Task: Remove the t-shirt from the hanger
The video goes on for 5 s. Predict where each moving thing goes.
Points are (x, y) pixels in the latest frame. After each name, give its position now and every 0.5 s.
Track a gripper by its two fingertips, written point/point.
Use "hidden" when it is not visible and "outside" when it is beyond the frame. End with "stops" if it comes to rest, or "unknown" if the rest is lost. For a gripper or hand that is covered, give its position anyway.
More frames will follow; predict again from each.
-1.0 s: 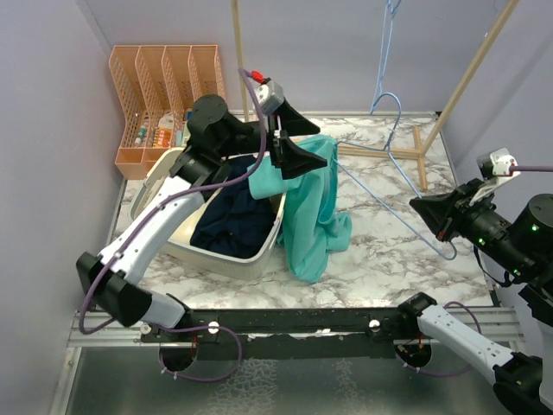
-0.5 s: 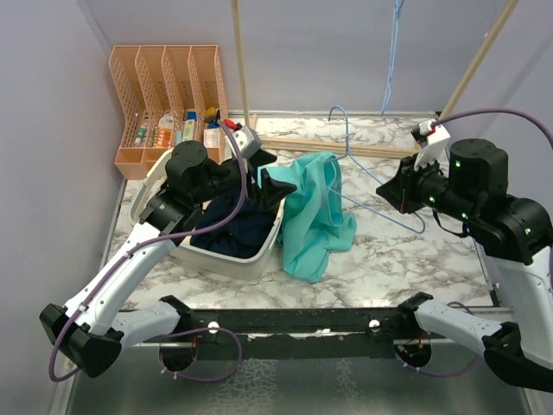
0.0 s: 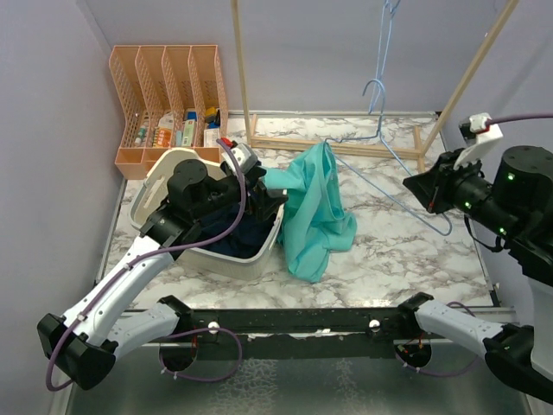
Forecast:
teal t-shirt: (313, 213) (316, 221) (316, 221) (316, 221) (316, 221) (316, 221) (316, 221) (316, 221) (316, 222) (315, 224) (319, 199)
blue wire hanger: (386, 164) (386, 120) (368, 60) (360, 40) (353, 41) (350, 46) (340, 47) (343, 46) (340, 44) (343, 46) (345, 48)
robot's left gripper: (269, 172)/(288, 196) (268, 180)/(287, 201) (266, 181)/(285, 203) (265, 181)/(284, 203) (265, 181)/(284, 203) (272, 183)/(290, 205) (317, 182)/(334, 206) (317, 197)/(338, 218) (307, 205)/(328, 224) (315, 223)/(316, 224) (334, 189)/(334, 189)
robot's right gripper: (406, 177)/(406, 177) (408, 138)/(408, 138) (376, 78)/(376, 78) (367, 52)/(367, 52) (351, 57)/(351, 57) (337, 103)/(365, 100) (358, 206)/(373, 184) (363, 226)/(379, 205) (384, 242)/(398, 215) (387, 242)/(402, 215) (385, 234)/(403, 212)

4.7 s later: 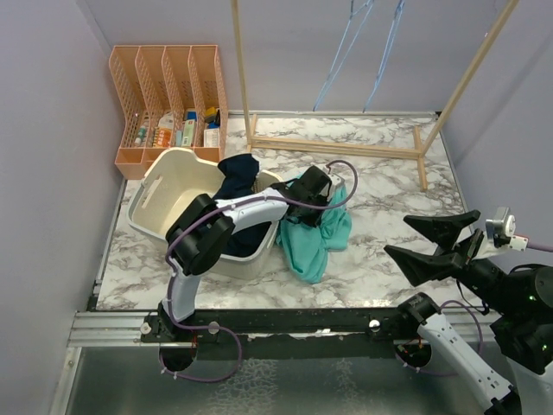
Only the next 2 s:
teal t-shirt: (314, 225) (324, 177) (278, 156) (231, 192) (216, 209)
robot's left gripper: (318, 222)/(318, 222) (337, 155)/(338, 155) (267, 137)/(268, 137) (205, 173)/(206, 173) (198, 195)/(230, 196)
robot's right gripper: (388, 239)/(404, 214) (384, 232)/(402, 212) (377, 229)/(395, 211) (362, 223)/(379, 208) (347, 209)/(368, 203)

